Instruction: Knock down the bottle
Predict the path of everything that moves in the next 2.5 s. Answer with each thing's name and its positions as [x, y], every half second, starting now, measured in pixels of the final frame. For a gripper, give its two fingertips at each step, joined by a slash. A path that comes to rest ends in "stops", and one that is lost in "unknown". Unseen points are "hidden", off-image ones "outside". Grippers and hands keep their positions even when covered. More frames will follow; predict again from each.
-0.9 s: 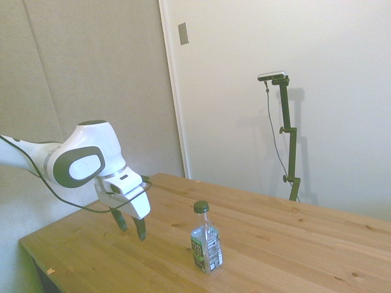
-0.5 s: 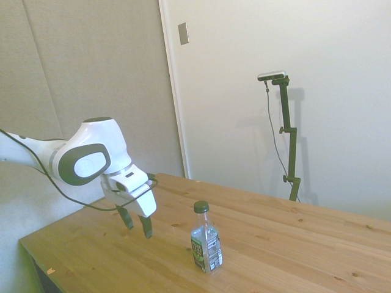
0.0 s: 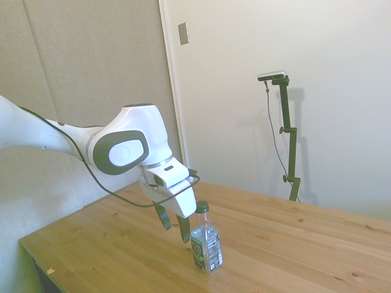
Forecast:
clear plastic tea bottle: [206, 240] [206, 240] [206, 240] [206, 240] [218, 238] [230, 236]
gripper: [185, 237]/[168, 226] [186, 225]/[169, 216] [188, 225]/[179, 220] [193, 224]/[188, 221] [206, 209]/[206, 209] [228, 202]/[228, 202]

